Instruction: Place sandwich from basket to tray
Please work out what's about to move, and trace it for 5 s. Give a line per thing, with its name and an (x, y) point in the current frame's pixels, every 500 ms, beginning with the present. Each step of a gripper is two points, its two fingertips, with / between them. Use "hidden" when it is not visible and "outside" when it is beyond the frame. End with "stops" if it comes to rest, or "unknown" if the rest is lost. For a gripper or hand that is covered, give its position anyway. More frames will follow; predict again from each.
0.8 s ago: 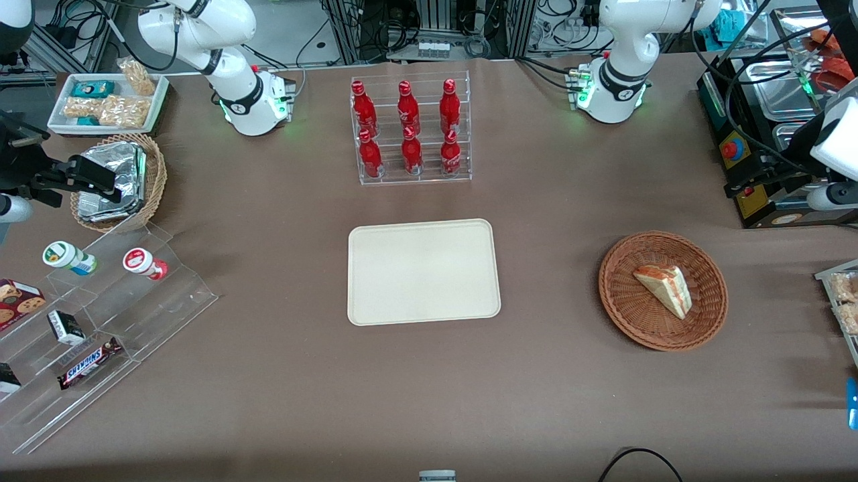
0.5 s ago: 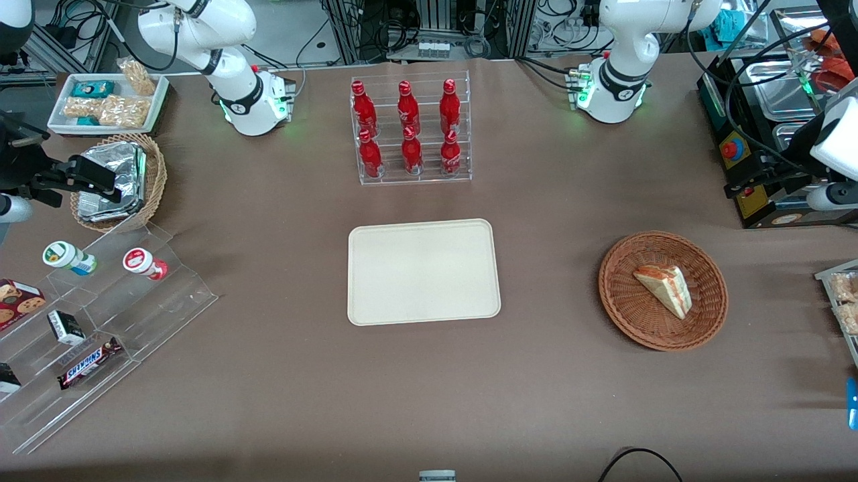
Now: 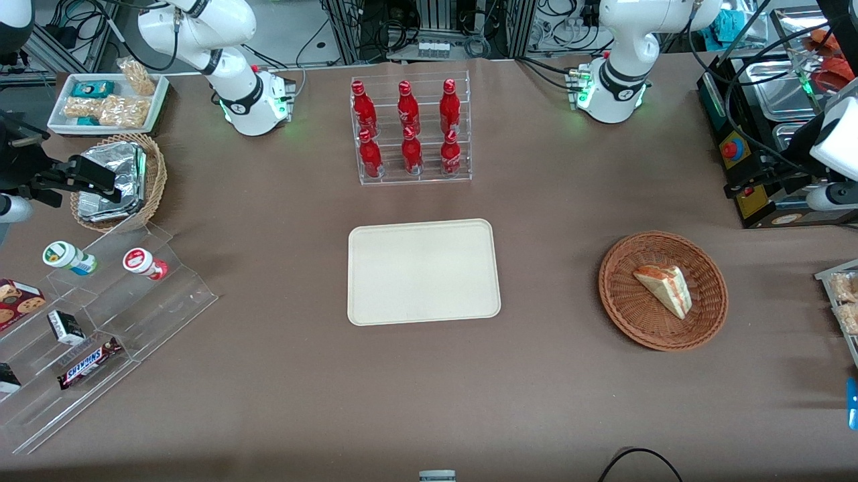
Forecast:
triangular sandwich: (666, 288) (666, 288) (666, 288) (666, 288) (666, 288) (658, 285) (612, 282) (521, 279) (442, 275) (422, 272) (421, 272)
gripper: (728, 194)/(782, 189) (724, 195)/(777, 190) (684, 235)/(729, 230) (667, 265)/(702, 254) (665, 290)/(684, 263) (658, 287)/(666, 274) (625, 270)/(631, 268) (515, 267)/(521, 266) (430, 257)/(436, 256) (417, 260)/(424, 258) (404, 253)/(438, 246)

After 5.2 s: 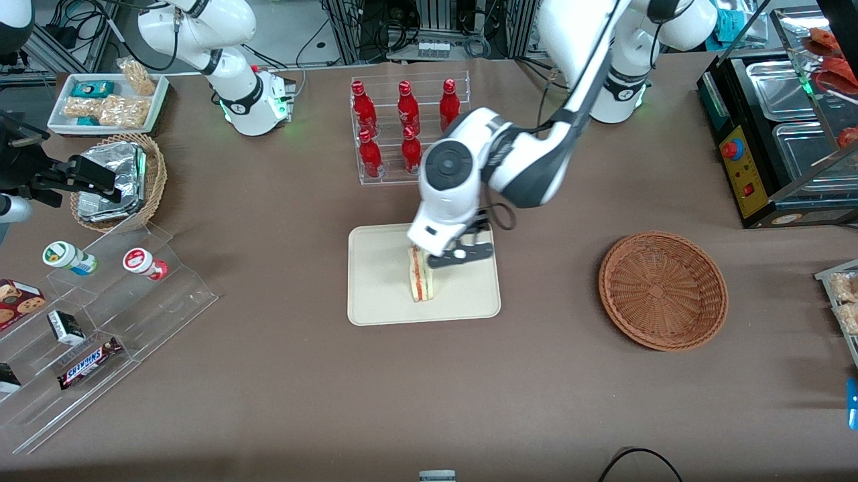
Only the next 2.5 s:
gripper: (434, 243)/(473, 235) (507, 255)/(548, 246) (552, 249)/(596, 239) (611, 225)/(661, 223) (690, 204)/(745, 204) (729, 192)/(786, 189)

